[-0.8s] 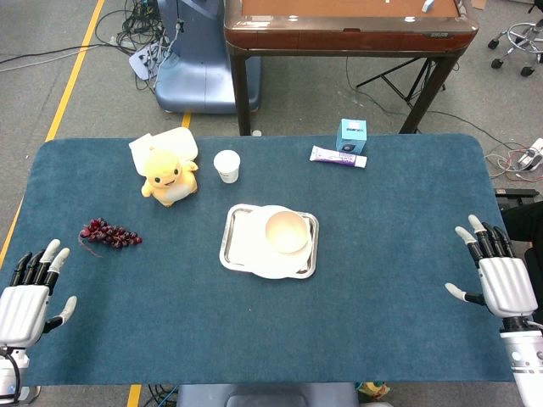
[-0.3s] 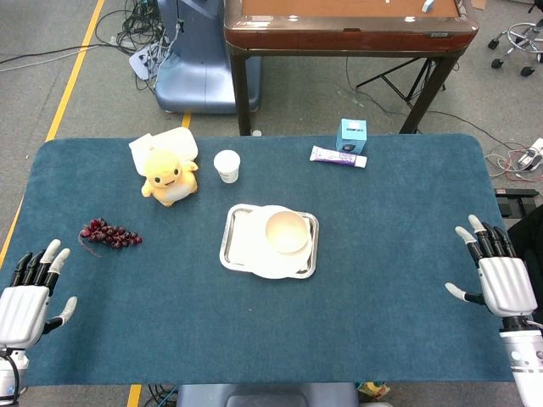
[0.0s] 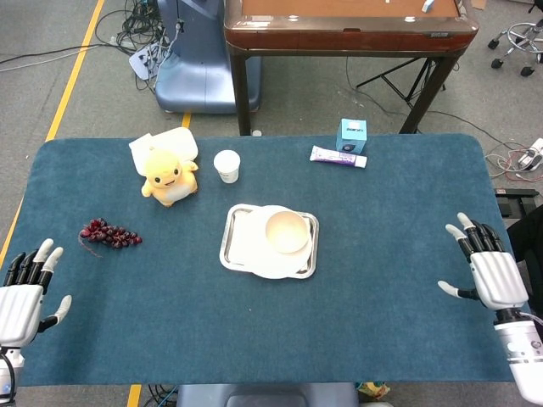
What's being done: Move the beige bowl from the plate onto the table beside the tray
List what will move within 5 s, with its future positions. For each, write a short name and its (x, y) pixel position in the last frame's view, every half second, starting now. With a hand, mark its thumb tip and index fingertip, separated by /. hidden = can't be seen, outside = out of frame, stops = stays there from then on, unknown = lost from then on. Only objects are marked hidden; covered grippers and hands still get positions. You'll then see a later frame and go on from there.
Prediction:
left robot hand: (69, 297)/(61, 248) (61, 293)/(50, 245) (52, 291)/(38, 243) (46, 289)/(31, 240) (42, 289)/(25, 241) stops
right robot hand: (440, 282)/(447, 226) (403, 266)/(395, 211) (363, 249)/(349, 198) (333, 245)/(314, 197) (308, 246)/(288, 202) (293, 249)/(271, 208) (290, 253)/(267, 211) (290, 252)/(266, 211) (290, 250)/(268, 208) stops

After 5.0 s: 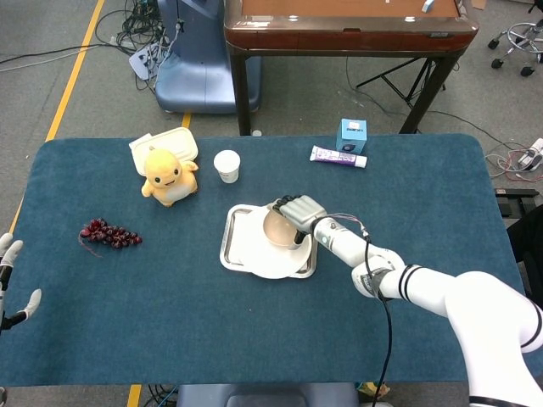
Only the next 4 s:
beige bowl: (284, 226) (290, 219) (307, 219) (341, 233) (353, 245) (351, 251) stops
left robot hand: (39, 291)/(21, 242) (41, 290)/(23, 242) (43, 290)/(27, 242) (47, 290)/(33, 242) (47, 289)/(32, 241) (44, 289)/(28, 241) (44, 289)/(27, 241) (47, 291)/(31, 242) (59, 291)/(48, 242)
right robot hand: (290, 248)/(267, 206) (295, 241)/(272, 198) (311, 241)/(289, 196) (346, 256)/(324, 209) (358, 268)/(337, 221) (356, 273)/(334, 227) (354, 272)/(330, 224) (378, 251)/(359, 192) (426, 269)/(425, 209)

